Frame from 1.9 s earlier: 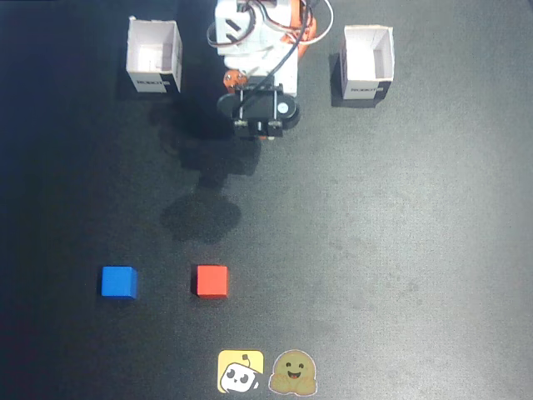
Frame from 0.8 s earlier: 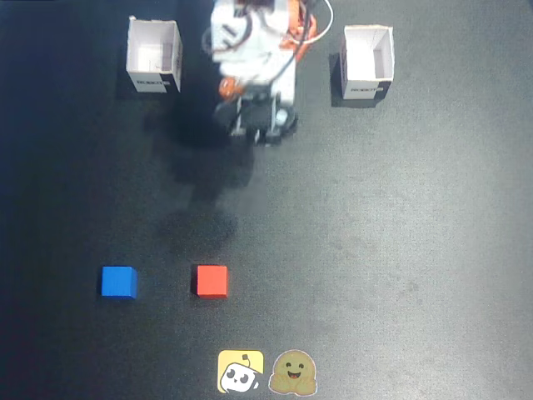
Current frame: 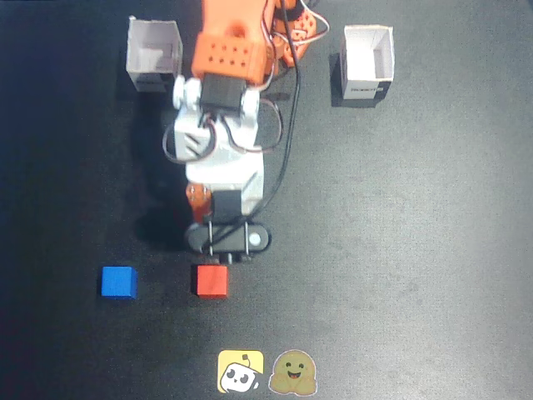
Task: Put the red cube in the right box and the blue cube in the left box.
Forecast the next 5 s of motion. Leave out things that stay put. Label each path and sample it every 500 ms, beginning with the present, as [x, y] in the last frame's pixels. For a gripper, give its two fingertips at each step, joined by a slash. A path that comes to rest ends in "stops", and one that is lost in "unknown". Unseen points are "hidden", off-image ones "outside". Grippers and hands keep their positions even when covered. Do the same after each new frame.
red cube: [212, 282] [212, 282] [212, 282] [212, 282] [212, 282] [214, 281] [208, 264] [185, 222] [163, 179] [148, 126] [122, 105]
gripper: [231, 230]/[215, 230] [228, 260]/[193, 261] [235, 275]/[197, 277] [237, 273]/[200, 275] [237, 277]/[200, 279] [234, 280]/[201, 281] [233, 279]/[209, 280] [221, 257]/[195, 256] [180, 193]/[153, 188] [163, 145]/[138, 135] [139, 110]/[116, 96]

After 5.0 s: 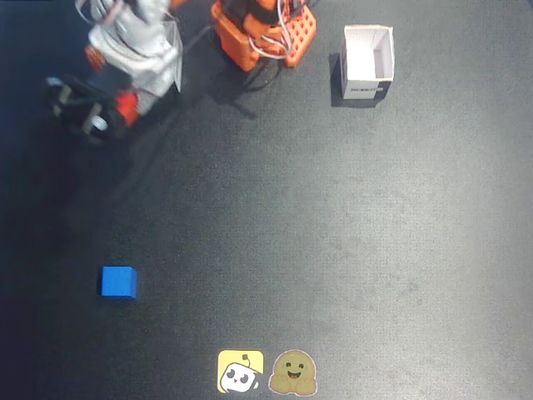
red cube: [122, 105] [122, 68] [126, 48] [136, 46] [147, 49] [158, 52] [161, 53] [161, 53] [161, 53] [161, 53] hidden
gripper: [139, 110]/[116, 96] [132, 71]/[115, 52] [140, 55]/[129, 33] [151, 54]/[146, 32] [150, 48]/[148, 25] [150, 48]/[147, 24] [153, 72]/[151, 69] [196, 118]/[196, 118] [242, 142]/[242, 142] [224, 159]/[224, 159] [188, 189]/[186, 189]

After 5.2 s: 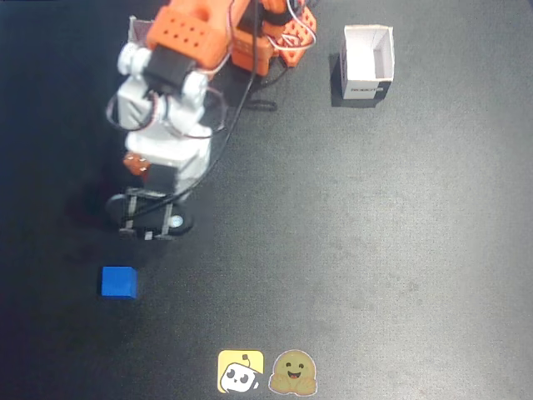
blue cube: [119, 283] [119, 283] [119, 283] [119, 283] [119, 283] [119, 283] [119, 283] [122, 283] [123, 278] [118, 263] [143, 241]
gripper: [176, 201]/[173, 200] [140, 226]/[126, 224] [125, 249]/[101, 245] [117, 266]/[81, 261] [125, 282]/[85, 277] [136, 289]/[96, 284] [140, 292]/[100, 287] [147, 290]/[111, 286] [142, 285]/[118, 282] [136, 262]/[111, 259] [145, 255]/[119, 252]

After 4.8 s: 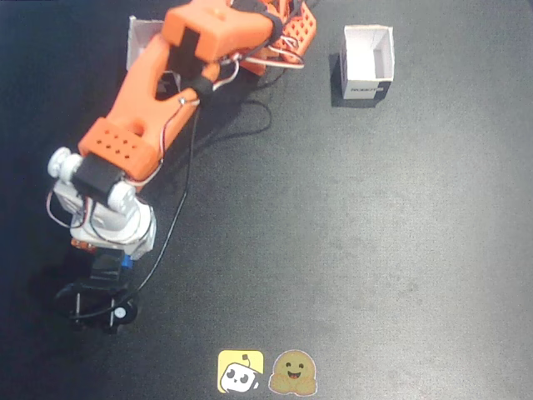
blue cube: [116, 253] [184, 224] [252, 194] [314, 159] [357, 116] [375, 76] [376, 50] [374, 47] [371, 58] [367, 68] [366, 70]
gripper: [133, 256]/[107, 253] [196, 249]/[170, 248] [265, 211]/[239, 215] [326, 160]/[300, 167] [365, 115]/[343, 126] [386, 67]/[366, 81] [380, 43]/[361, 58] [377, 41]/[358, 56] [381, 43]/[361, 60] [381, 43]/[370, 54] [368, 81]/[367, 81]

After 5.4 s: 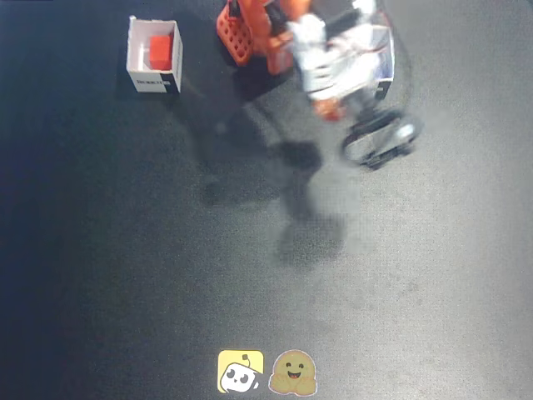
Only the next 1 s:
gripper: [338, 118]/[338, 118] [256, 146]/[256, 146] [268, 160]/[268, 160]

